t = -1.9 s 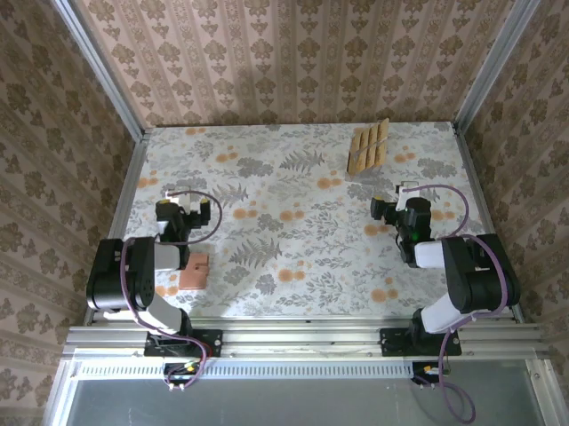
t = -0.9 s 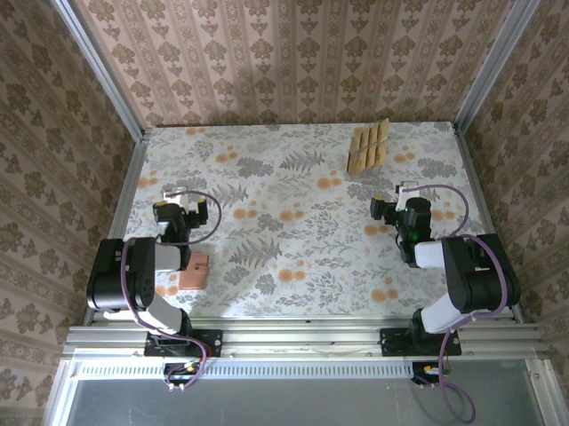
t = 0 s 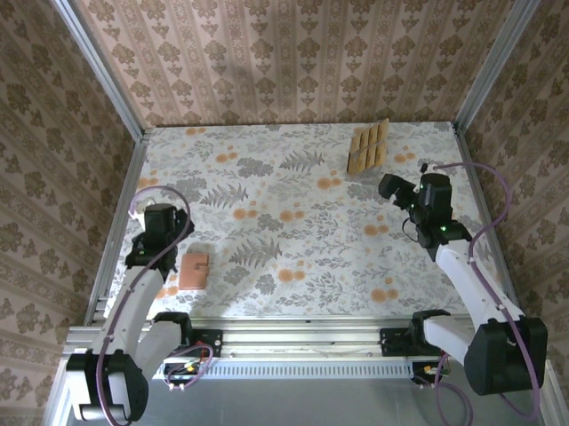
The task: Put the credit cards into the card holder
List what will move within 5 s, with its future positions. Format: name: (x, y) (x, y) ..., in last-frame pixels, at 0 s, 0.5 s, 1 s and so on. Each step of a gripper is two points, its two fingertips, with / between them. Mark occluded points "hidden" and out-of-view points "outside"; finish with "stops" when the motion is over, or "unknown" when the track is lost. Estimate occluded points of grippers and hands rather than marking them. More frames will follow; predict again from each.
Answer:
pink leather card holder: (194, 271) (194, 271) (199, 271) (205, 272) (205, 271) (212, 268) (241, 258) (251, 255) (251, 255) (250, 253) (249, 250)
robot's left gripper: (149, 235)/(178, 217) (166, 269)/(193, 249) (188, 261)/(215, 244) (196, 251)/(224, 235) (178, 277)/(206, 257) (192, 276)/(220, 259) (229, 254)/(258, 242) (244, 224)/(273, 215) (213, 212)/(242, 203) (208, 211)/(236, 202) (205, 211)/(234, 203)
robot's right gripper: (388, 179)/(415, 191) (342, 211)/(370, 216) (335, 213)/(362, 217) (320, 220)/(347, 222) (313, 220)/(341, 220) (313, 220)/(342, 220) (314, 220)/(342, 221) (306, 236)/(332, 235) (263, 270)/(287, 265) (250, 272)/(273, 268) (235, 280)/(258, 274)

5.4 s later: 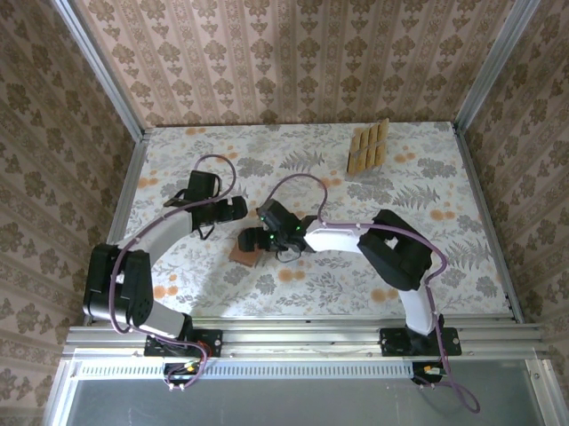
pink leather card holder: (248, 248) (248, 248) (259, 249) (265, 249) (269, 249) (269, 247) (276, 238) (282, 230) (283, 225) (281, 221) (279, 217)
robot's left gripper: (212, 215)/(241, 209) (227, 237)/(254, 231) (244, 247)/(270, 240) (249, 245)/(274, 235) (244, 243)/(269, 233) (248, 245)/(273, 235) (240, 235)/(264, 224) (251, 233)/(271, 220) (266, 213)/(277, 198) (279, 213)/(286, 197) (281, 205)/(284, 197)
robot's right gripper: (243, 243)/(265, 243) (274, 227)/(296, 229) (288, 235)/(310, 237) (290, 238)/(305, 240) (277, 252)/(290, 254) (276, 255)/(277, 255) (286, 238)/(287, 238) (290, 233)/(290, 233) (290, 228)/(290, 228) (287, 222)/(287, 223) (289, 221)/(290, 221)

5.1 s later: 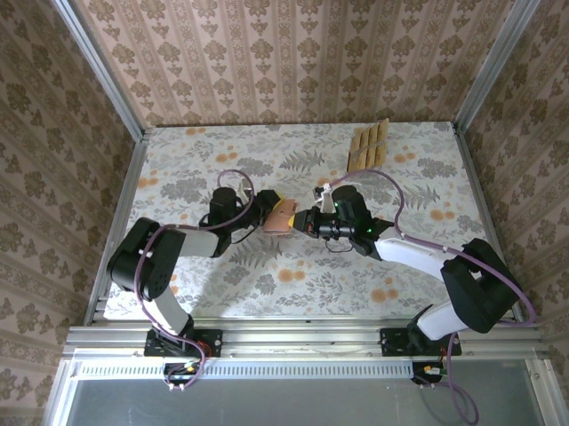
pink leather card holder: (279, 217) (279, 217) (277, 217) (277, 221) (277, 220) (276, 221) (276, 223) (277, 221) (279, 224) (286, 224) (288, 235)
robot's left gripper: (281, 204)/(283, 197) (279, 201)/(280, 197) (276, 198)/(277, 197) (277, 201)/(278, 200) (274, 197)/(275, 196) (273, 200)/(275, 199) (273, 202)/(275, 201) (275, 200)/(277, 199) (271, 203)/(279, 199) (268, 216)/(279, 208) (255, 226)/(267, 217)
robot's right gripper: (290, 222)/(291, 222) (292, 223)/(292, 223) (294, 216)/(310, 222) (281, 214)/(304, 218) (278, 216)/(302, 219) (320, 232)/(339, 238) (301, 215)/(314, 221) (295, 221)/(301, 224) (297, 219)/(297, 219) (280, 212)/(280, 212) (287, 220)/(288, 220)

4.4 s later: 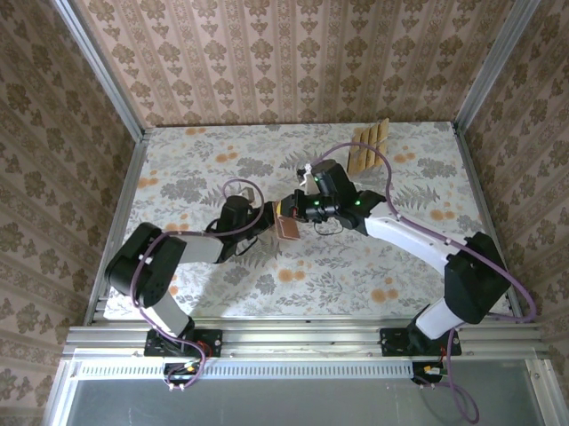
pink leather card holder: (285, 222) (290, 233) (283, 240) (280, 243) (284, 242) (288, 242) (288, 243) (290, 243) (291, 242) stops
robot's left gripper: (269, 216)/(280, 208) (257, 226)/(269, 216) (250, 233)/(266, 224) (253, 235)/(273, 231) (253, 236)/(274, 234) (269, 231)/(277, 230) (273, 231)/(278, 231) (270, 230)/(279, 229) (265, 222)/(277, 220) (267, 223)/(276, 221) (273, 218)/(273, 218)
robot's right gripper: (279, 209)/(280, 210) (288, 218)/(288, 218) (293, 225)/(293, 225) (307, 230)/(307, 230) (321, 235)/(322, 235) (323, 240)/(328, 242) (319, 222)/(327, 225) (304, 247)/(304, 247) stops

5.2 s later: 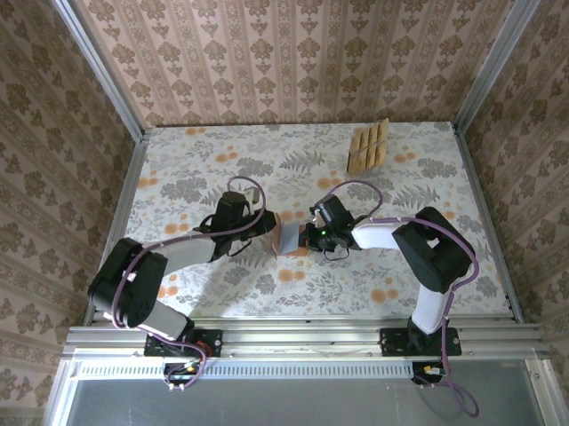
robot's left gripper: (275, 218)/(276, 218) (281, 219)/(281, 219) (275, 221)/(276, 221) (274, 224)/(274, 224) (258, 225)/(273, 226) (255, 235)/(269, 237) (248, 229)/(277, 232) (248, 213)/(277, 214) stops
robot's right gripper: (300, 244)/(301, 244) (299, 243)/(302, 244) (313, 229)/(319, 231) (302, 237)/(305, 238) (304, 243)/(307, 244) (302, 243)/(305, 243) (305, 201)/(317, 205) (356, 158)/(377, 169) (366, 151)/(388, 163) (365, 160)/(387, 170) (365, 166)/(385, 172)

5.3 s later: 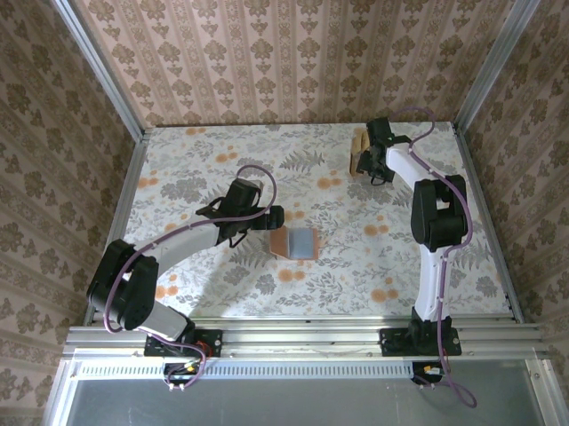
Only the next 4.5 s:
clear stand with gold credit cards: (368, 151) (377, 159) (382, 177) (385, 180) stops
robot's left gripper: (249, 215)/(278, 215) (250, 215)/(278, 215) (251, 216)/(280, 216) (252, 217)/(281, 217) (252, 211)/(282, 213) (271, 218)/(284, 220) (288, 222)/(293, 223) (277, 237)/(282, 237) stops
robot's right gripper: (366, 170)/(384, 175) (371, 180)/(388, 186) (377, 197)/(395, 202) (376, 196)/(400, 205) (356, 192)/(374, 199) (313, 233)/(318, 234) (307, 241)/(309, 241) (306, 240)/(308, 241) (310, 240)/(314, 241) (311, 228)/(318, 229)

